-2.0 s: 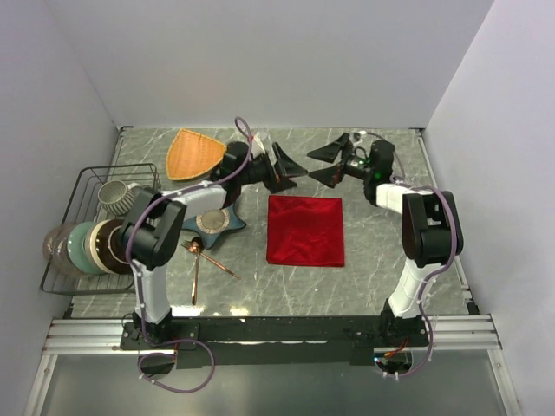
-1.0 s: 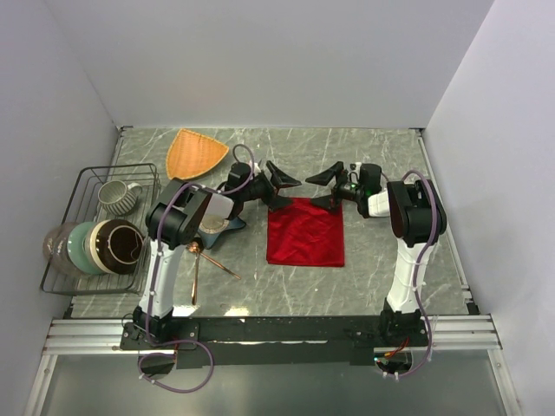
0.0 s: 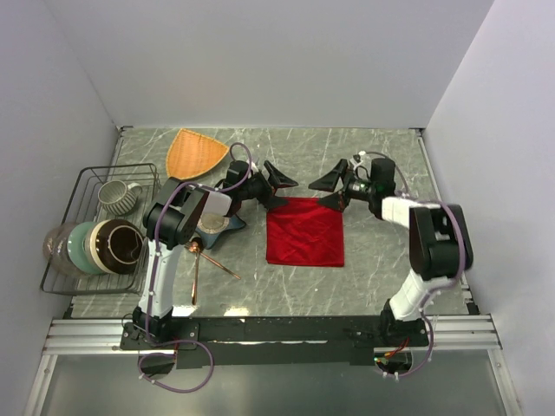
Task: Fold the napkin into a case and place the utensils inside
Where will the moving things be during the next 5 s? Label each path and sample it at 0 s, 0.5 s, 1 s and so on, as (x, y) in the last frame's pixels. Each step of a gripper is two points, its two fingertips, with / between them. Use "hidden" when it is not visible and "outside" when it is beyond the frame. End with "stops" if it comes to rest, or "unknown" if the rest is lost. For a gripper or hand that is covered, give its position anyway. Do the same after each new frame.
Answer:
robot's left gripper: (287, 202)/(297, 185) (287, 202)/(297, 185) (287, 202)/(297, 185) (287, 202)/(297, 186) (287, 202)/(297, 186) (289, 202)/(299, 186) (298, 189)/(306, 174) (295, 196)/(304, 181) (292, 196)/(301, 182) (312, 195)/(319, 183) (306, 199)/(313, 185)
robot's right gripper: (309, 186)/(316, 201) (309, 232)/(316, 250) (315, 238)/(323, 252) (306, 251)/(315, 259) (309, 254)/(317, 266) (312, 254)/(320, 266) (309, 199)/(317, 210) (311, 180)/(316, 195) (315, 185)/(321, 198) stops

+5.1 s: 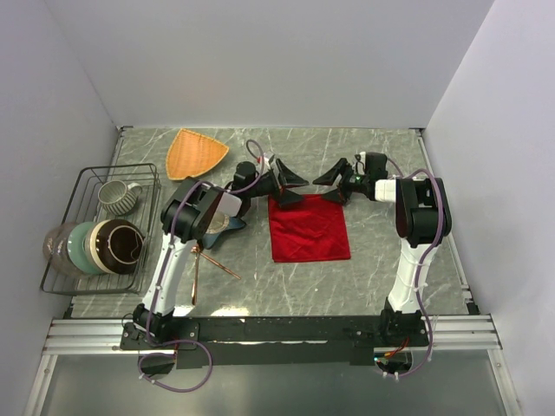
red napkin: (309, 228) (310, 227) (309, 226) (309, 226) (308, 227) (308, 230) (306, 237) (305, 244) stops
robot's left gripper: (302, 198)/(308, 184) (294, 197)/(298, 182) (292, 169)/(303, 164) (277, 157)/(278, 158) (283, 185)/(283, 185) (276, 205)/(276, 205) (264, 194)/(269, 200) (265, 244)/(265, 253) (273, 275)/(270, 282) (276, 277)/(272, 286) (275, 280)/(273, 285)
robot's right gripper: (314, 183)/(322, 196) (314, 183)/(322, 196) (306, 175)/(316, 186) (333, 179)/(342, 184) (348, 197)/(353, 199) (344, 203)/(347, 204) (334, 219)/(336, 219) (333, 227)/(341, 229) (331, 219)/(339, 221) stops

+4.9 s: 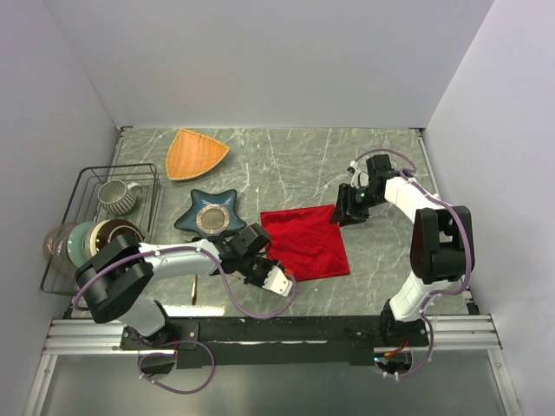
robot's left gripper: (275, 279)/(272, 286) (277, 280)/(277, 280) (290, 251)/(290, 251) (282, 259)/(278, 269) (280, 275)/(276, 285) (279, 275)/(277, 282) (278, 276)/(276, 283) (277, 280)/(277, 280) (285, 260)/(285, 260) (295, 239)/(295, 239) (309, 217)/(309, 217)

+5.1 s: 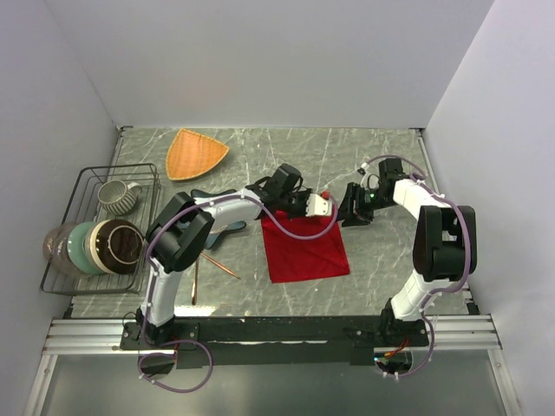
robot's left gripper: (313, 210)/(312, 213) (282, 180)/(288, 198) (267, 196)/(275, 211) (265, 197)/(274, 213) (265, 198)/(274, 213) (265, 197)/(274, 213) (264, 197)/(273, 213) stops
robot's right gripper: (333, 219)/(342, 224) (322, 208)/(328, 210) (313, 214)/(319, 215) (309, 216)/(315, 217) (306, 218)/(311, 219) (310, 218)/(310, 218) (314, 209)/(314, 209) (309, 212)/(313, 212) (306, 215)/(311, 214) (304, 220)/(310, 219) (309, 218)/(309, 218)

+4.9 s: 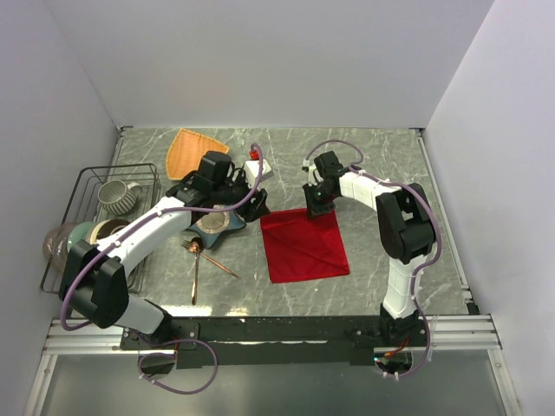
robot's left gripper: (260, 196)/(269, 212) (260, 196)/(269, 212) (256, 196)/(269, 214) (258, 198)/(272, 210) (268, 202)/(278, 204) (287, 206)/(290, 205) (294, 210)/(296, 209) (292, 216)/(292, 216) stops
robot's right gripper: (308, 219)/(309, 219) (314, 213)/(314, 213) (325, 210)/(325, 210) (328, 209)/(328, 209) (331, 207)/(331, 207) (331, 204)/(331, 204) (331, 204)/(331, 204) (331, 205)/(331, 205) (313, 200)/(333, 198) (280, 215)/(292, 224) (279, 224)/(289, 236)

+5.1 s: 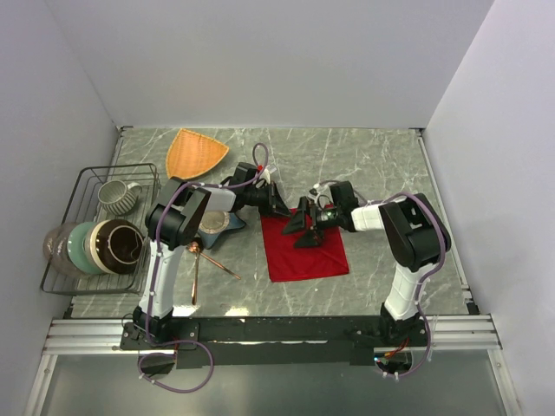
robot's left gripper: (291, 216)/(291, 216) (290, 216)/(290, 216) (290, 216)/(290, 216) (290, 217)/(291, 216) (307, 217)/(309, 216) (300, 223)/(301, 221) (301, 213)/(305, 210) (289, 183)/(295, 185) (286, 195)/(293, 200) (293, 200)/(299, 206) (307, 199)/(312, 205)
robot's right gripper: (282, 232)/(293, 244) (301, 244)/(308, 255) (312, 246)/(318, 258) (313, 247)/(321, 260) (314, 247)/(322, 260) (314, 247)/(322, 260) (311, 248)/(322, 261) (326, 208)/(336, 211) (332, 199)/(347, 202) (327, 202)/(340, 206) (329, 202)/(338, 207)

